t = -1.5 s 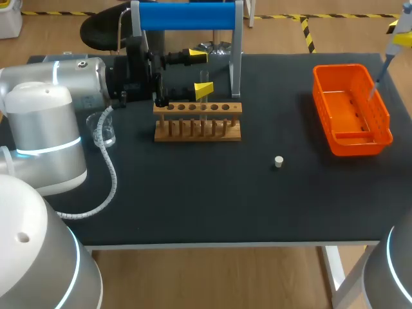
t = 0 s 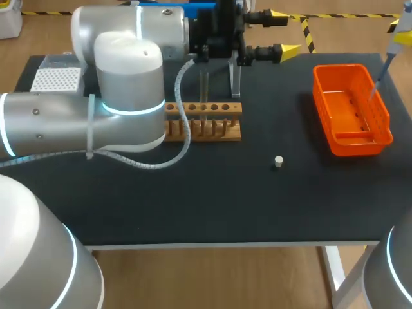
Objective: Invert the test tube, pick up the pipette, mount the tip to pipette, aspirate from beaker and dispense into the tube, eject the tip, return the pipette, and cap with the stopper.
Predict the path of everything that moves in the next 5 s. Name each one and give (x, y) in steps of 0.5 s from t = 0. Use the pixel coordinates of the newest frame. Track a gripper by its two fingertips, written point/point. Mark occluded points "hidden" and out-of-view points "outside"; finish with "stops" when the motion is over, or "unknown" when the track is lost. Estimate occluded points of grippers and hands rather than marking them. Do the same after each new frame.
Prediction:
robot's left gripper: (290, 20)/(299, 46) (313, 14)/(321, 41) (318, 18)/(321, 31) (329, 19)/(329, 19) outside outside outside outside outside outside outside

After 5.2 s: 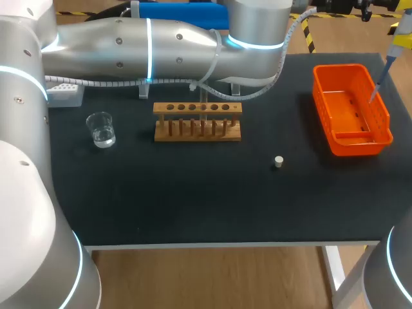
robot's left gripper: outside outside outside outside outside outside outside outside/(366, 15) (305, 20)/(310, 45) (256, 48)/(260, 72) (223, 57)/(226, 82)

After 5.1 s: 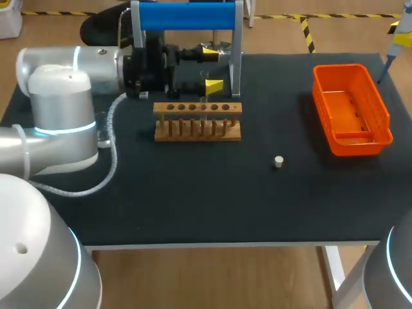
grey and blue pipette: (398, 40) (398, 40) (394, 41) (342, 56) (280, 70) (255, 71) (231, 72) (216, 73) (211, 76) stops
robot's left gripper: (219, 56)/(223, 81) (217, 56)/(220, 81) (217, 57)/(220, 81) (218, 57)/(220, 81) (217, 57)/(220, 81) (217, 57)/(220, 81) (217, 57)/(220, 81) (218, 57)/(220, 81) (218, 60)/(219, 76) (218, 61)/(219, 72) (218, 59)/(220, 78)
robot's right gripper: (392, 37)/(388, 30) (392, 37)/(388, 30) (385, 40)/(381, 34) (325, 65)/(322, 57) (266, 78)/(264, 70) (239, 83)/(237, 76) (218, 80)/(216, 73) (203, 80)/(202, 74) (197, 82)/(196, 75) stops

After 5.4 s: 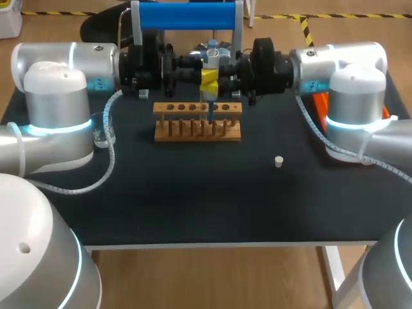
grey and blue pipette: (212, 79) (212, 80) (212, 80) (212, 80) (212, 80) (212, 80) (212, 80) (207, 78) (185, 67) (144, 53) (140, 40)
robot's left gripper: (218, 64)/(219, 71) (218, 65)/(219, 72) (218, 65)/(219, 72) (218, 65)/(219, 72) (218, 65)/(219, 72) (218, 65)/(219, 72) (218, 65)/(219, 72) (218, 65)/(219, 72) (188, 53)/(191, 58) (143, 37)/(148, 43) (141, 25)/(147, 29)
robot's right gripper: (198, 84)/(196, 77) (201, 94)/(196, 73) (236, 83)/(231, 59) (231, 58)/(234, 38) (223, 38)/(229, 19) (213, 33)/(220, 15) (210, 35)/(217, 16) stops

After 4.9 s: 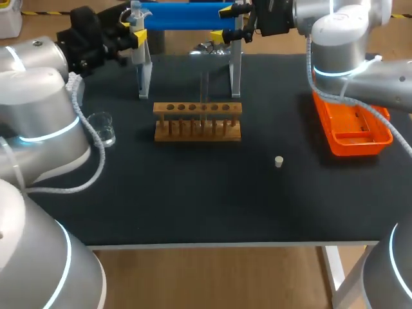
grey and blue pipette: (138, 41) (146, 37) (154, 32) (152, 31) stops
robot's left gripper: (139, 26)/(145, 31) (147, 23)/(154, 27) (154, 15)/(162, 18) (150, 13)/(158, 15) (150, 14)/(158, 15) (149, 12)/(157, 13) (150, 11)/(158, 12) (151, 12)/(159, 13) (149, 13)/(158, 14) (149, 12)/(157, 13) (150, 16)/(158, 16)

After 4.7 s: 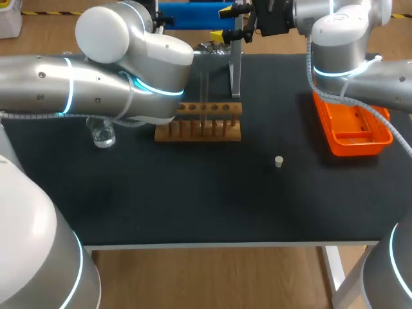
robot's left gripper: (150, 14)/(158, 14) (150, 17)/(158, 17) (146, 15)/(169, 15) (143, 12)/(173, 13) (147, 19)/(178, 21) (147, 37)/(177, 45) (157, 52)/(181, 69) (172, 60)/(184, 82) (187, 66)/(192, 88) (197, 68)/(202, 90) (205, 75)/(211, 96)

